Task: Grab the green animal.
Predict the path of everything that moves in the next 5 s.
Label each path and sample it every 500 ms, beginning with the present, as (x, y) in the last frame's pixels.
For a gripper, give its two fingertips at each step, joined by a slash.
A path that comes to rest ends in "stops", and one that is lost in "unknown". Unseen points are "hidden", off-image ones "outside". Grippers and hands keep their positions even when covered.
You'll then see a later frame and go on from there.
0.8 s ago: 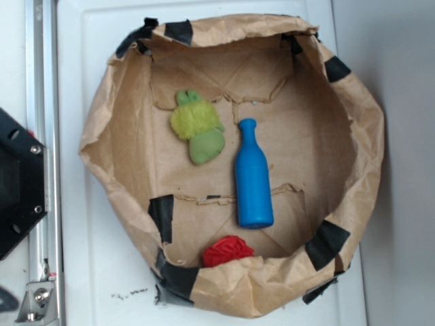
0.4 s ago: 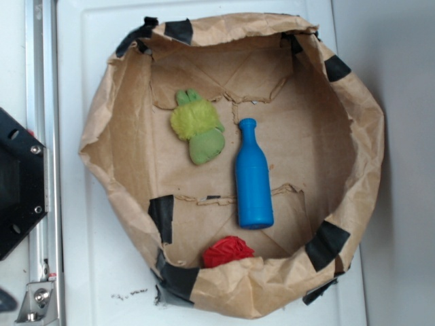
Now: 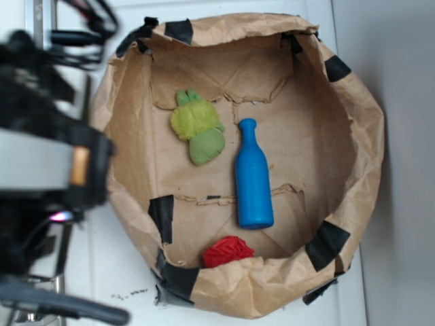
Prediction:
blue plastic bottle: (253, 178) (253, 178) (253, 178) (253, 178) (253, 178) (250, 179) (233, 183) (210, 182) (210, 182) (206, 183) (198, 192)
green plush animal: (197, 127) (197, 127) hidden hidden (197, 127) (193, 129) (185, 129) stops
black robot gripper: (27, 187)/(37, 112) (85, 171)/(107, 104) (138, 146)/(186, 100) (184, 134)/(241, 105) (223, 139)/(271, 119) (212, 143)/(264, 126) (191, 148)/(241, 132) (175, 131)/(229, 112) (174, 125)/(227, 104) (175, 128)/(226, 107) (165, 141)/(215, 122)

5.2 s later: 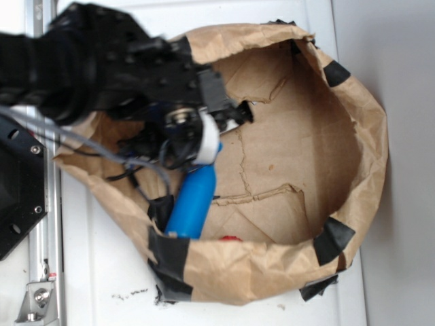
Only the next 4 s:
blue plastic bottle: (194, 199) (187, 213) (187, 213) (187, 213) (187, 213) (186, 210) (184, 206) (182, 204) (185, 209)
black robot gripper: (153, 148)/(204, 129) (181, 131)/(234, 114) (200, 126)/(253, 107) (195, 121)/(248, 104) (182, 115)/(235, 97) (167, 124)/(219, 106) (150, 143)/(201, 127) (148, 150)/(193, 136) (156, 144)/(192, 132)

